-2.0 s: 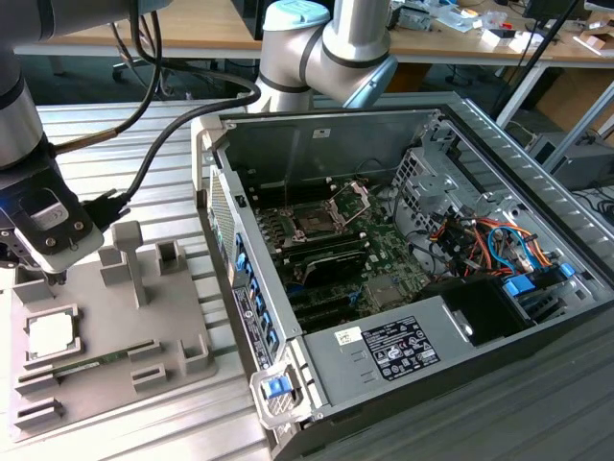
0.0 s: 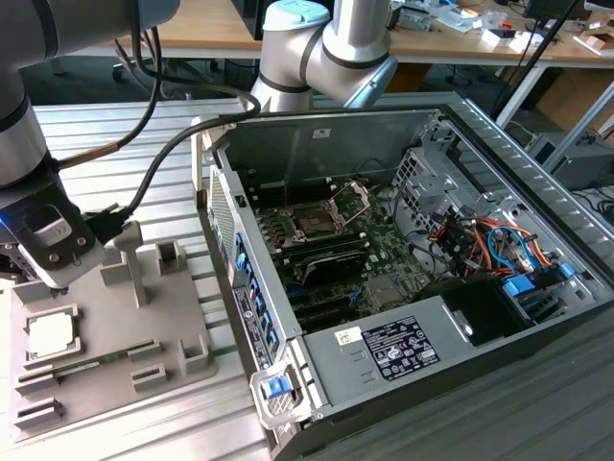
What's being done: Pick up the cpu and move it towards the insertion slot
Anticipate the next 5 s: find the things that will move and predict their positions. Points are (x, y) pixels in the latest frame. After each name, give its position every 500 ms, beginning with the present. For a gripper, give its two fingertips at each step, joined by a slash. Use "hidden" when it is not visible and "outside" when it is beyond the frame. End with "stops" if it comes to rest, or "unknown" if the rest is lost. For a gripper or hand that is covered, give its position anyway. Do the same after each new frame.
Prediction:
robot gripper: (55, 294)/(64, 292) (54, 296)/(63, 294) (52, 297)/(62, 295) (51, 299)/(61, 297) (50, 300)/(60, 298) (49, 301)/(59, 299) stops

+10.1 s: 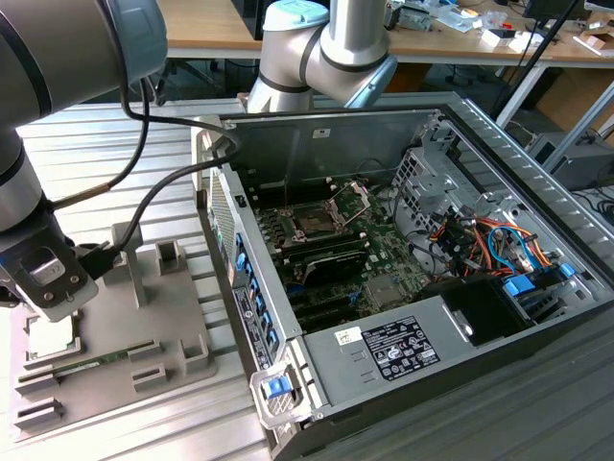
robot gripper: (51, 317)/(60, 315) (49, 319)/(58, 317) (48, 321)/(58, 319) (48, 322)/(58, 320) (48, 323)/(58, 321) (48, 325)/(57, 323) (48, 326)/(57, 324) (47, 328)/(57, 326) (47, 330)/(57, 328) stops

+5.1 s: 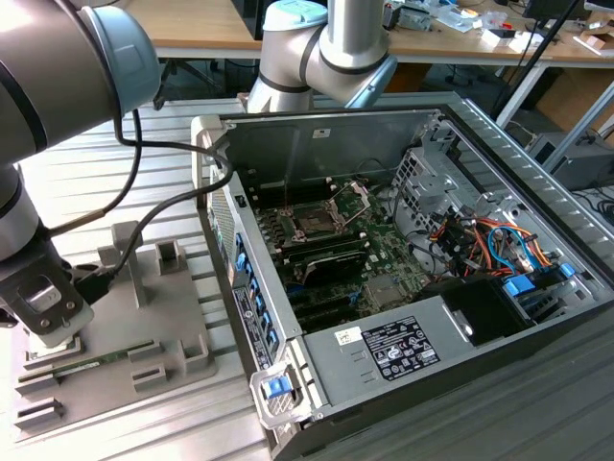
robot gripper: (48, 333)/(58, 331) (48, 334)/(58, 333) (47, 336)/(56, 334) (44, 338)/(53, 336) (42, 339)/(52, 337) (42, 339)/(52, 337) (42, 339)/(52, 337) (36, 340)/(58, 336) (28, 341)/(66, 334) (21, 341)/(73, 331) (20, 341)/(74, 330)

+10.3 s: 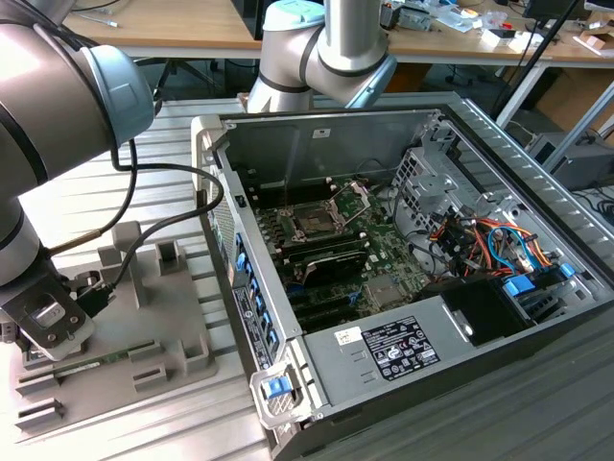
square silver CPU: (51, 334) (51, 334) (50, 333) (49, 331) (48, 329) (47, 327) (46, 325) (44, 323) (43, 321) (42, 319) (40, 317)
robot gripper: (28, 339)/(76, 330) (28, 339)/(76, 330) (27, 338)/(75, 329) (26, 336)/(74, 327) (25, 334)/(73, 325) (23, 332)/(71, 323) (22, 330)/(70, 321) (20, 328)/(68, 320) (19, 326)/(67, 317) (18, 324)/(66, 315) (16, 322)/(64, 313)

